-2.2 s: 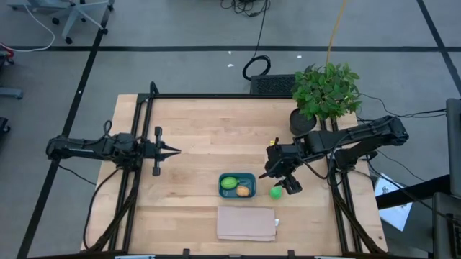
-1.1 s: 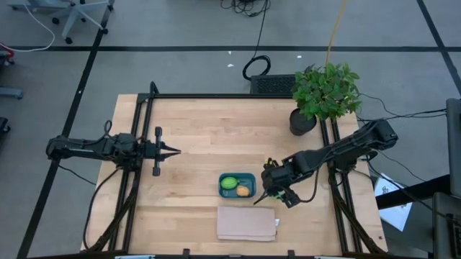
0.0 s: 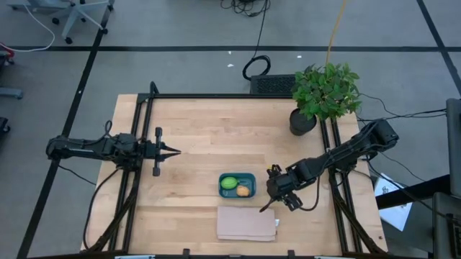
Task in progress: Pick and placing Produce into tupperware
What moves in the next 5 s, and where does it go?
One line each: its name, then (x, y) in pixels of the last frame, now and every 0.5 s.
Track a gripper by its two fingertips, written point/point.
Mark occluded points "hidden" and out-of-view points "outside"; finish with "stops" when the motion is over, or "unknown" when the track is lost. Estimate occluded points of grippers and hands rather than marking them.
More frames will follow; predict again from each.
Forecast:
robot's right gripper: (278, 200)/(271, 188) (278, 200)/(270, 188) (277, 199)/(270, 189) (276, 199)/(270, 189) (274, 197)/(269, 188) (275, 191)/(270, 180) (274, 183)/(269, 172) (271, 175)/(266, 164) (261, 176)/(256, 165) (248, 184)/(242, 174) (234, 186)/(227, 175)

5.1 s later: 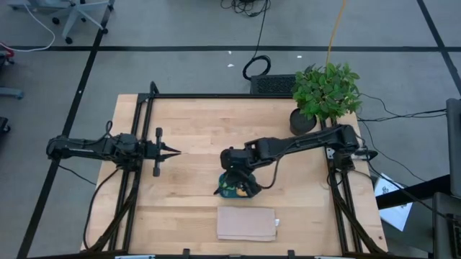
robot's right gripper: (234, 188)/(227, 178) (235, 195)/(226, 188) (238, 197)/(228, 191) (234, 197)/(224, 191) (232, 197)/(223, 190) (232, 196)/(224, 189) (231, 193)/(224, 185) (231, 192)/(225, 184) (232, 190)/(226, 182) stops

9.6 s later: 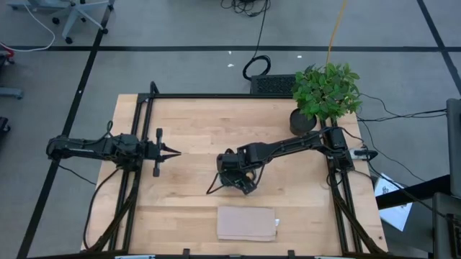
robot's right gripper: (234, 183)/(228, 173) (232, 179)/(230, 176) (231, 177)/(231, 176) (232, 160)/(232, 160) (236, 158)/(236, 158) (234, 163)/(234, 163) (232, 160)/(232, 160) (236, 152)/(236, 152) (241, 152)/(241, 152) (245, 155)/(245, 155) (246, 157)/(246, 157)

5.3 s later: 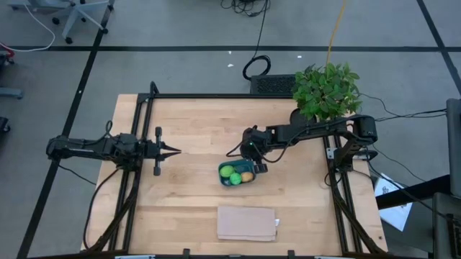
robot's left gripper: (182, 151)/(181, 153) (182, 151)/(181, 153) (182, 151)/(181, 153) (182, 151)/(181, 153) (182, 151)/(181, 153) (182, 150)/(182, 152) (181, 146)/(181, 147) (179, 142)/(179, 142) (176, 143)/(176, 144) (173, 133)/(173, 133) (175, 139)/(175, 139)
robot's right gripper: (245, 156)/(245, 156) (246, 156)/(246, 156) (246, 160)/(246, 160) (247, 162)/(247, 162) (245, 161)/(245, 161) (246, 152)/(246, 152) (255, 153)/(255, 153) (270, 148)/(270, 148) (283, 147)/(283, 147) (289, 148)/(289, 148) (289, 148)/(289, 148)

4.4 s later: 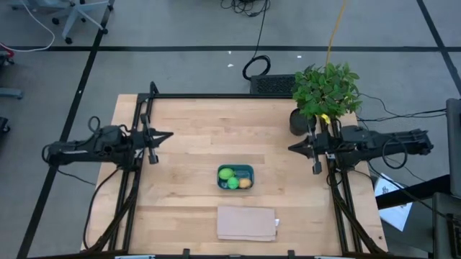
robot's left gripper: (174, 134)/(174, 134) (175, 139)/(175, 139) (175, 139)/(175, 139) (182, 143)/(182, 143) (177, 142)/(177, 142) (179, 147)/(179, 147) (179, 147)/(179, 147) (181, 149)/(181, 149) stops

